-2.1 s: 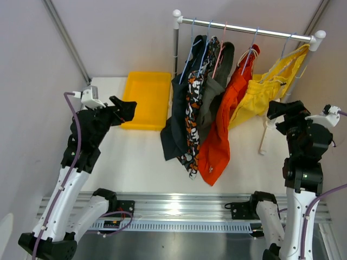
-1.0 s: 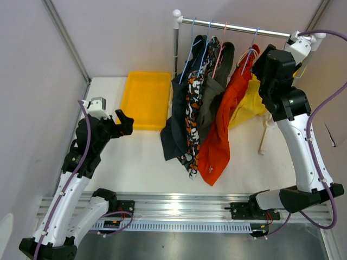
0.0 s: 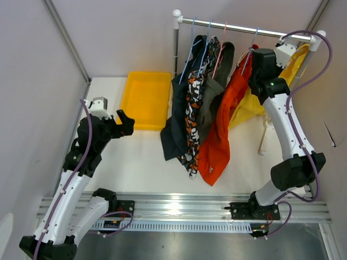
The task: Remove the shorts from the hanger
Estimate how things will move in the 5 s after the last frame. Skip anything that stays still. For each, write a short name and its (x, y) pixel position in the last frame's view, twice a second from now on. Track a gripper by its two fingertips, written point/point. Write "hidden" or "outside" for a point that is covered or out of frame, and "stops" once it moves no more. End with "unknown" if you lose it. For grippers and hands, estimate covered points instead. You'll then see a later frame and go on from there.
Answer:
yellow shorts: (264, 90) (264, 86) (264, 83) (260, 106) (255, 115) (255, 116) (254, 119) (244, 138) (233, 149) (183, 167) (124, 124)
light blue hanger: (282, 61) (282, 56) (283, 54) (287, 83) (284, 98) (284, 97) (282, 97) (274, 105) (272, 106) (277, 82) (277, 80)
robot's left gripper: (114, 122)/(133, 120) (115, 122)/(134, 120) (136, 123)/(152, 128) (197, 144)/(204, 165) (236, 141)/(243, 164) (247, 146)/(253, 162) (245, 169)/(245, 169) (239, 180)/(239, 180) (241, 142)/(241, 142) (180, 132)/(180, 132) (131, 70)/(131, 70)
robot's right gripper: (269, 73)/(273, 75) (267, 65)/(267, 65) (275, 69)/(275, 69) (276, 93)/(276, 93) (271, 105)/(271, 105) (270, 106)/(270, 106) (272, 103)/(272, 103) (269, 102)/(269, 102) (268, 105)/(268, 105) (270, 76)/(270, 76) (275, 75)/(275, 75)

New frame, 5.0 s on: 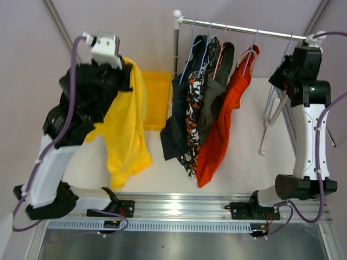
yellow shorts: (123, 122) (142, 98) (141, 107) (140, 104) stops
orange shorts: (222, 123) (223, 123) (224, 123) (224, 123) (224, 123) (224, 123) (226, 120) (227, 115) (229, 120) (229, 125) (225, 135)
light blue hanger: (277, 80) (277, 82) (278, 66) (279, 70) (279, 70) (279, 70) (279, 72) (279, 75) stops
light blue hanger: (250, 55) (250, 56) (250, 55) (250, 55) (250, 55) (251, 55) (255, 55) (261, 55) (261, 62) (260, 69) (259, 86)
robot's left gripper: (130, 64)/(130, 64) (124, 32)/(124, 32) (132, 62)/(151, 62) (120, 79)/(141, 80) (119, 100)/(140, 103) (122, 106)/(142, 109) (161, 114)/(176, 126) (212, 123)/(223, 142) (234, 126)/(244, 144) (232, 146)/(232, 146) (225, 165)/(225, 165)
robot's right gripper: (274, 78)/(274, 78) (271, 83)/(276, 87) (269, 82)/(289, 94) (249, 58)/(267, 67) (245, 63)/(255, 68) (245, 66)/(248, 68) (246, 64)/(246, 64) (252, 68)/(252, 68) (251, 74)/(251, 74) (253, 75)/(253, 75) (256, 77)/(256, 77)

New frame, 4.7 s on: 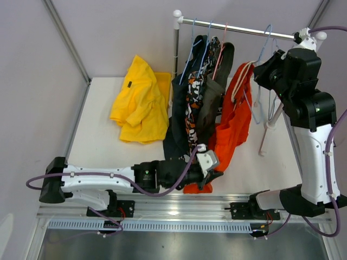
orange shorts: (228, 129) (222, 140) (220, 147) (170, 181) (170, 179) (165, 161) (131, 100) (133, 99) stops
orange camouflage shorts: (196, 108) (196, 108) (197, 107) (200, 100) (202, 100) (201, 101) (198, 108) stops
dark navy shorts: (183, 106) (183, 106) (183, 106) (186, 95) stops
light blue hanger: (277, 74) (278, 75) (278, 74) (280, 64) (281, 70) (276, 68) (276, 68) (279, 69) (277, 68) (283, 67) (282, 63)
light blue hanger: (257, 77) (262, 95) (260, 83) (268, 67) (270, 56) (270, 66) (270, 59) (271, 64) (270, 65) (273, 64) (273, 61)
pink hanger: (220, 53) (220, 53) (220, 53) (224, 49) stops
white and chrome clothes rack: (247, 68) (247, 68) (247, 68) (251, 60) stops
robot's left gripper: (223, 173)/(223, 173) (236, 125)/(236, 125) (220, 157)/(220, 157) (170, 132)/(170, 132) (169, 133)/(169, 133) (151, 110)/(151, 110) (112, 21)/(112, 21) (151, 76)/(164, 76) (139, 79)/(158, 81) (127, 103)/(147, 107) (133, 109)/(151, 115)
robot's right gripper: (257, 69)/(257, 69) (257, 96)/(257, 96) (260, 74)/(260, 74) (267, 59)/(267, 59) (272, 53)/(272, 53) (266, 61)/(273, 66) (260, 80)/(278, 92) (232, 84)/(248, 88) (214, 56)/(233, 59) (220, 58)/(230, 60) (223, 56)/(223, 56)

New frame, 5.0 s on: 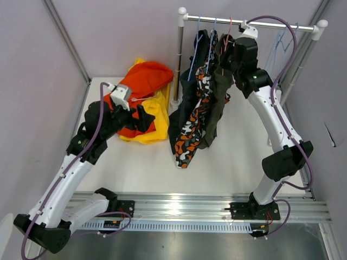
olive green shorts: (219, 91) (223, 95) (233, 98) (233, 103) (234, 106) (226, 127) (226, 136) (216, 154) (172, 162) (145, 104) (143, 97)
orange camouflage shorts: (198, 108) (198, 110) (202, 107) (202, 107) (202, 107) (202, 104) (202, 106) (208, 99) (210, 99) (206, 105) (205, 107)
pink hanger: (226, 48) (231, 50) (242, 58) (243, 61) (245, 63) (245, 74) (257, 88) (263, 70) (260, 57) (259, 63) (254, 54)
robot's left gripper: (137, 110)/(154, 117) (186, 114)/(197, 130) (228, 132)/(236, 152) (237, 133)/(243, 144) (238, 138)/(238, 138) (227, 185)/(227, 185) (238, 125)/(238, 125) (216, 159)/(216, 159) (173, 128)/(173, 128) (130, 45)/(130, 45) (142, 54)/(145, 54)
robot's right gripper: (223, 56)/(223, 56) (230, 59)/(230, 59) (238, 67)/(238, 67) (240, 68)/(240, 68) (242, 69)/(242, 69) (245, 66)/(245, 66) (254, 77)/(254, 77) (266, 63)/(266, 63) (259, 49)/(259, 49) (258, 63)/(258, 64) (252, 67)/(271, 78)

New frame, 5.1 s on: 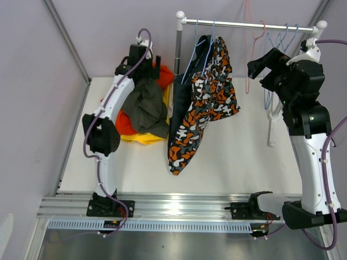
orange camouflage shorts: (205, 107) (205, 107) (205, 107) (207, 107) (210, 107) (213, 110) (219, 124) (222, 133) (217, 152) (208, 177) (184, 175)
dark navy shorts: (187, 97) (187, 97) (187, 97) (188, 97) (190, 96) (192, 96) stops
pink hanger: (252, 49) (255, 59) (253, 49) (255, 56) (256, 61) (254, 63) (252, 65) stops
light blue hanger: (208, 50) (208, 50) (208, 50) (213, 48) (222, 47) (234, 51) (235, 60) (240, 79) (244, 73) (245, 54) (238, 63)
robot's left gripper: (140, 72)/(158, 74) (130, 90)/(150, 93) (127, 124)/(146, 129) (130, 123)/(148, 129) (177, 114)/(188, 130) (214, 114)/(222, 130) (220, 149)/(220, 149) (231, 145)/(231, 145) (220, 120)/(220, 120) (197, 162)/(197, 162) (183, 149)/(183, 149)
robot's right gripper: (249, 63)/(269, 73) (207, 52)/(226, 56) (205, 59)/(216, 62) (206, 62)/(206, 62) (215, 53)/(215, 53) (224, 63)/(224, 63) (227, 63)/(227, 63) (233, 72)/(233, 72) (242, 75)/(242, 75) (241, 48)/(241, 48) (234, 64)/(234, 64)

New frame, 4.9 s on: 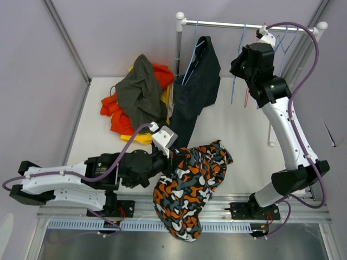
orange camouflage shorts: (191, 186) (152, 125) (136, 101) (133, 107) (132, 104) stops
dark navy shorts: (193, 94) (193, 95) (191, 96) (191, 97) (191, 97) (191, 97) (192, 94) (197, 104) (196, 107) (196, 106) (195, 119)
light blue hanger: (194, 54) (194, 56) (192, 56) (193, 57) (193, 57) (190, 57) (193, 54) (202, 54) (199, 59) (199, 60) (205, 67)
robot's left gripper: (185, 155)/(185, 155) (139, 72)/(139, 72) (128, 16)/(128, 16) (144, 70)/(160, 68) (118, 88)/(137, 89) (127, 118)/(144, 120) (154, 120)/(169, 129) (182, 122)/(195, 136) (197, 126)/(208, 143) (206, 128)/(206, 128) (201, 159)/(201, 159)
robot's right gripper: (234, 63)/(234, 63) (234, 66)/(254, 75) (234, 88)/(254, 95) (206, 67)/(226, 69) (186, 66)/(204, 68) (183, 66)/(186, 66) (187, 66)/(187, 66) (197, 65)/(197, 65) (194, 69)/(194, 69) (194, 69)/(194, 69) (201, 64)/(201, 64)

